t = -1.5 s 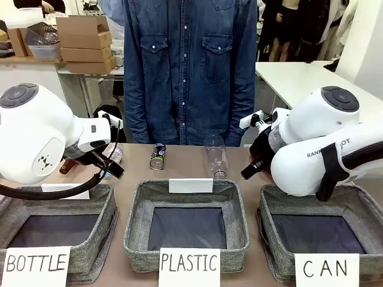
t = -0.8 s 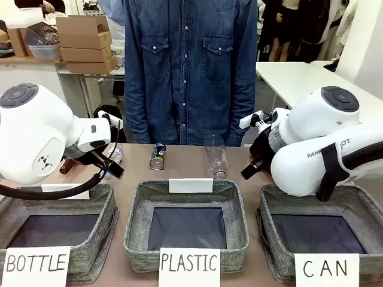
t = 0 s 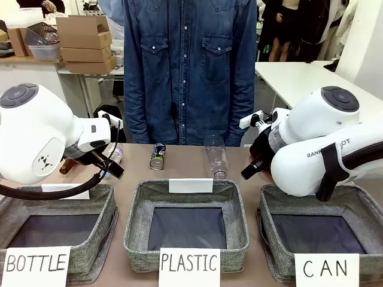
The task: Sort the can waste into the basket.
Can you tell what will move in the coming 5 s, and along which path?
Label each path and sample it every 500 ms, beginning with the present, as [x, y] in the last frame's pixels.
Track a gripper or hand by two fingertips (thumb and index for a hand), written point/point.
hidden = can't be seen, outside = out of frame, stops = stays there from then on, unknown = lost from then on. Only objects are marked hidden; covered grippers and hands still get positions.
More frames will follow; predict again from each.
large clear plastic bottle: [217, 157] [217, 157] [217, 157] [217, 157] [217, 157] [217, 157] [218, 158] [199, 126] [185, 96] [175, 72] [179, 145]
hand on the right: outside outside outside outside outside [220, 144]/[227, 148] [208, 149]/[223, 154] [191, 109]/[207, 135] [190, 83]/[190, 116] [193, 69]/[175, 102] [183, 129]/[168, 155]
robot's left gripper: [120, 176]/[100, 164] [117, 148]/[96, 130] [110, 142]/[89, 121] [82, 153]/[79, 141] outside outside outside outside stops
robot's right gripper: [263, 162]/[243, 175] [267, 139]/[246, 153] [277, 125]/[255, 141] [278, 140]/[267, 143] [344, 97]/[362, 63] [357, 81]/[376, 42] [360, 86]/[379, 46] [359, 86]/[377, 47] [323, 109]/[311, 89] [340, 117]/[315, 118] [342, 118]/[318, 120]

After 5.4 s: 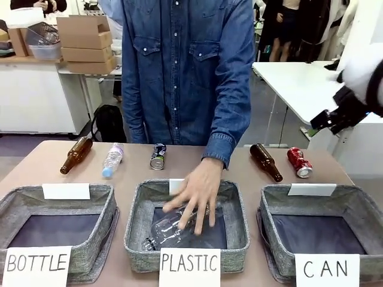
crushed red can: [299, 162] [299, 162] [299, 162] [299, 162] [300, 162] [300, 162] [312, 141] [341, 157] [344, 161] [347, 177] [348, 202]
brown glass bottle: [76, 155] [76, 155] [76, 155] [76, 155] [76, 155] [76, 155] [75, 156] [139, 70] [174, 19] [129, 85] [61, 199]
hand on the left: outside outside outside outside outside [107, 120]/[108, 130] [87, 154]/[66, 157] [126, 59]/[154, 80] [163, 21]/[171, 17] [123, 84]/[126, 85] [68, 187]/[59, 198]
hand on the right: [172, 193]/[164, 210] [197, 119]/[199, 123] [216, 145]/[221, 148] [216, 145]/[221, 148] [219, 145]/[223, 148] outside outside outside outside outside [223, 145]/[228, 147]
robot's right gripper: [333, 131]/[311, 132] [320, 147]/[298, 146] [312, 157]/[290, 156] [304, 162]/[292, 162] [298, 161]/[290, 161] [300, 161]/[289, 161] [310, 142]/[300, 142] [324, 150]/[320, 152] [327, 160]/[327, 164] [337, 173]/[345, 181] [340, 174]/[361, 190]

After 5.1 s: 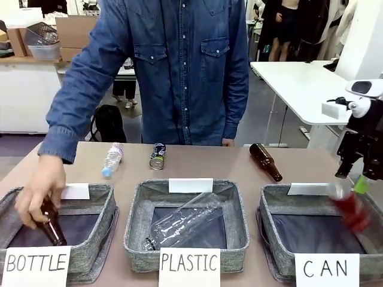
crushed red can: [349, 207] [337, 234] [335, 233] stops
brown glass bottle: [48, 222] [45, 231] [42, 229] stops
brown glass bottle: [265, 161] [265, 161] [265, 161] [265, 161] [265, 161] [264, 161] [262, 160] [260, 159] [198, 60] [188, 33] [184, 31]
hand on the left: [57, 207]/[45, 221] [61, 219]/[45, 236] [127, 106]/[121, 116] outside outside outside outside outside outside [166, 81]/[169, 91] [183, 34]/[183, 51]
hand on the right: [223, 145]/[228, 147] [222, 144]/[227, 146] outside outside [214, 145]/[218, 148] [222, 148]/[230, 150] [235, 152]/[249, 154] [248, 155]/[267, 158] [202, 63]/[190, 69] [195, 40]/[176, 41] [196, 36]/[165, 49]
robot's left gripper: outside outside outside outside outside outside outside outside outside [71, 74]/[72, 98] outside
robot's right gripper: [341, 178]/[356, 191] [339, 173]/[362, 190] [336, 171]/[356, 188] [312, 139]/[310, 129] [324, 119]/[310, 96] stops

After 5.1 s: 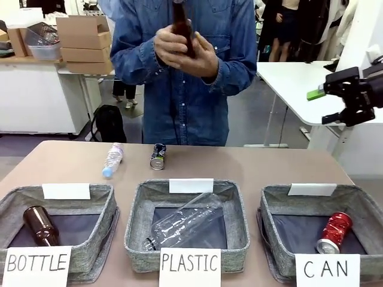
brown glass bottle: [183, 31] [87, 115] [76, 206] [72, 225] [66, 225] stops
small water bottle with blue cap: [113, 160] [113, 160] [113, 160] [113, 160] [113, 160] [113, 160] [113, 160] [113, 160] [123, 131] [141, 83] [159, 34]
hand on the left: [187, 23]/[186, 41] [99, 113]/[79, 122] [89, 202]/[66, 214] [119, 178]/[106, 187] [148, 137]/[144, 142] outside outside [123, 147]/[108, 148] [129, 121]/[118, 120] [138, 76]/[136, 72] [147, 32]/[153, 24]
hand on the right: [196, 35]/[162, 52] [220, 127]/[219, 132] [223, 144]/[228, 147] outside outside [214, 145]/[219, 148] outside outside outside outside outside
robot's left gripper: outside outside outside outside outside [40, 67]/[25, 86] [37, 66]/[23, 85] [61, 69]/[42, 87] [89, 82]/[70, 97] [4, 75]/outside [5, 86]/outside

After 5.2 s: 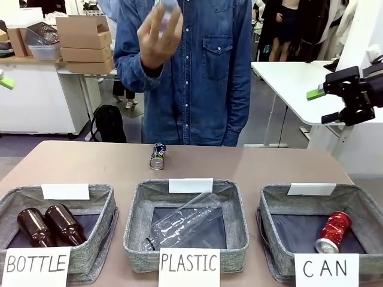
large clear plastic bottle: [184, 223] [188, 223] [193, 223] stops
small water bottle with blue cap: [166, 15] [158, 120] [150, 225] [153, 228] stops
hand on the left: [151, 14]/[160, 5] [160, 117]/[157, 122] [170, 220]/[153, 239] [163, 145]/[152, 151] [145, 142]/[140, 145] outside outside outside outside outside outside
robot's left gripper: [11, 87]/outside outside outside [50, 85]/[33, 107] [44, 82]/[28, 105] [124, 102]/[100, 115] [152, 129]/[129, 137] [156, 135]/[134, 142] [170, 151]/[148, 155] [164, 159]/[153, 161] [160, 159]/[157, 160]

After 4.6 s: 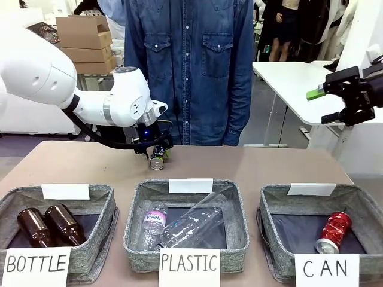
dark can with green band: [158, 157] [156, 157] [151, 147] [107, 134] [101, 142] [125, 141] [228, 152] [299, 180] [324, 199] [308, 218] [299, 224]
robot's left gripper: [162, 159]/[156, 160] [159, 159]/[158, 159] [158, 149]/[148, 150] [122, 132]/[109, 134] [108, 142]/[93, 144] [134, 141]/[120, 139] [236, 152]/[226, 143] [316, 195]/[307, 184] [335, 203]/[325, 194] [342, 202]/[318, 180] [342, 197]/[317, 175]
robot's right gripper: [321, 121]/[308, 97] [321, 121]/[308, 97] [321, 121]/[308, 97] [322, 120]/[309, 96] [322, 120]/[309, 96] [323, 119]/[310, 95] outside outside outside stops

